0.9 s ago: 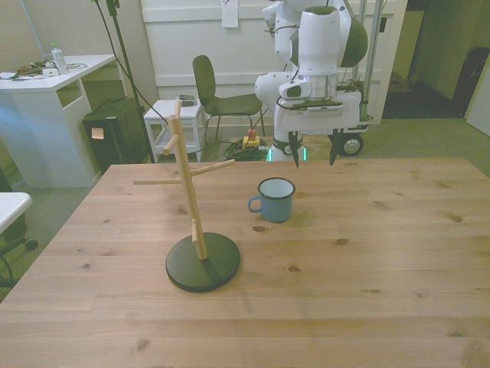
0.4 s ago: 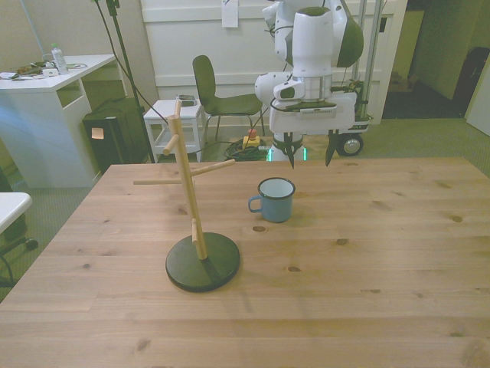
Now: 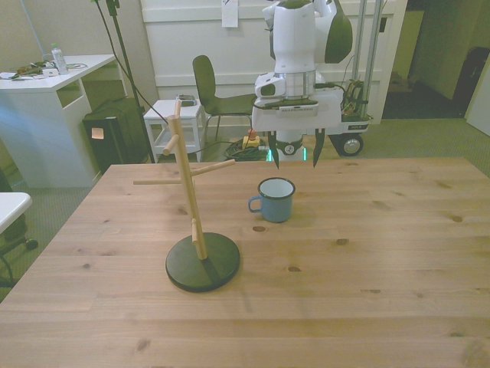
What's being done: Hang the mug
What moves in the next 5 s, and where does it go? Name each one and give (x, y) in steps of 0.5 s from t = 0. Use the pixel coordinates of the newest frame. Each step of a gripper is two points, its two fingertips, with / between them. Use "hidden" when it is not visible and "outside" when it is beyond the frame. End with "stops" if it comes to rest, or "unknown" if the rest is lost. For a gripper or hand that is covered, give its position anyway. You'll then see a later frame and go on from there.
blue enamel mug: (274, 200) (274, 200) (274, 200) (273, 200) (270, 200) (266, 197) (264, 191) (268, 173) (268, 150) (256, 111) (239, 84)
gripper: (279, 166)/(311, 164) (274, 174)/(307, 173) (273, 183)/(305, 183) (273, 187)/(305, 186) (276, 186)/(299, 186) (278, 186)/(287, 186) (282, 185)/(282, 185) (282, 164)/(282, 164) (284, 137)/(284, 137) (283, 91)/(283, 91) (258, 64)/(259, 64)

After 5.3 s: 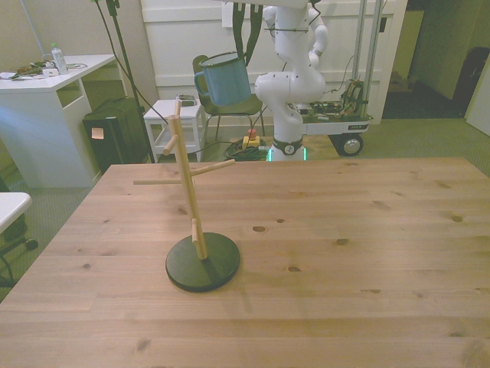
blue enamel mug: (224, 79) (213, 80) (209, 86) (200, 89) (195, 94) (196, 99) (196, 110) (196, 124) (195, 138) (184, 141) (178, 142)
gripper: (245, 61)/(245, 61) (231, 61)/(231, 61) (230, 69)/(230, 69) (223, 71)/(223, 71) (217, 73)/(217, 73) (218, 79)/(218, 79) (219, 83)/(219, 83) (216, 87)/(217, 87) (215, 85)/(217, 85) (203, 80)/(228, 83) (237, 56)/(279, 58)

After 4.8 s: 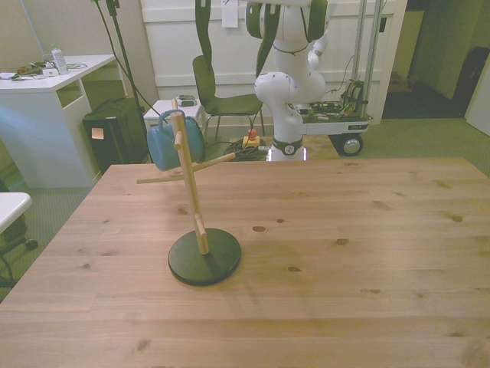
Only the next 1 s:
gripper: (215, 70)/(249, 73) (255, 55)/(305, 54) (280, 122)/(324, 118)

